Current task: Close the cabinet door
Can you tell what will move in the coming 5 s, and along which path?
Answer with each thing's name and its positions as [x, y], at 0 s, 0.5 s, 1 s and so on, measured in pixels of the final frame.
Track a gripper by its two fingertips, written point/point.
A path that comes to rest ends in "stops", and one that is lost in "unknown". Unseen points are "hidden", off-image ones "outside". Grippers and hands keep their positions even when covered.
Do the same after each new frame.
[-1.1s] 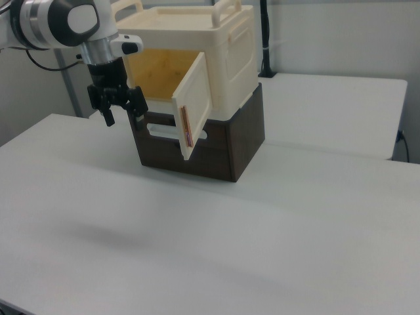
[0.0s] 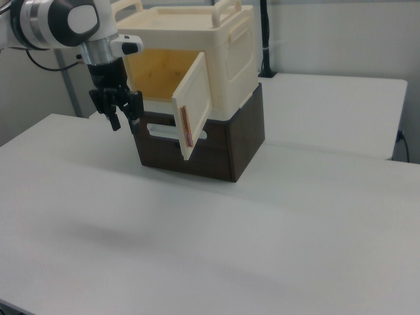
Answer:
cream cabinet door with copper handle: [193, 104] [193, 104] [193, 104] [193, 104] [193, 104] [185, 104] [177, 96] [171, 83] [168, 77] stops
gripper: [136, 132]/[118, 129] [128, 133]/[128, 133] [129, 106]/[128, 106] [155, 71]/[155, 71] [206, 74]/[206, 74] [206, 94]/[206, 94] [148, 84]/[148, 84] [140, 88]/[140, 88] [139, 91]/[139, 91] [143, 73]/[143, 73] [145, 61]/[145, 60]

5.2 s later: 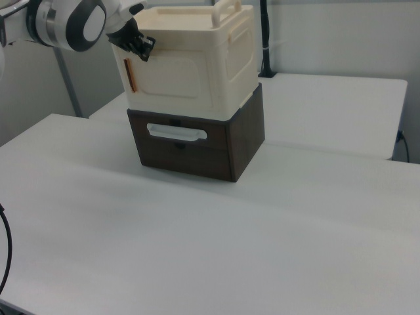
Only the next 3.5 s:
gripper: [147, 59]/[146, 59] [148, 58]/[148, 58] [158, 81]/[158, 81] [162, 103]/[162, 103] [146, 123]/[146, 123] [130, 131]/[119, 130] [144, 131]/[116, 129] [144, 131]/[117, 129]

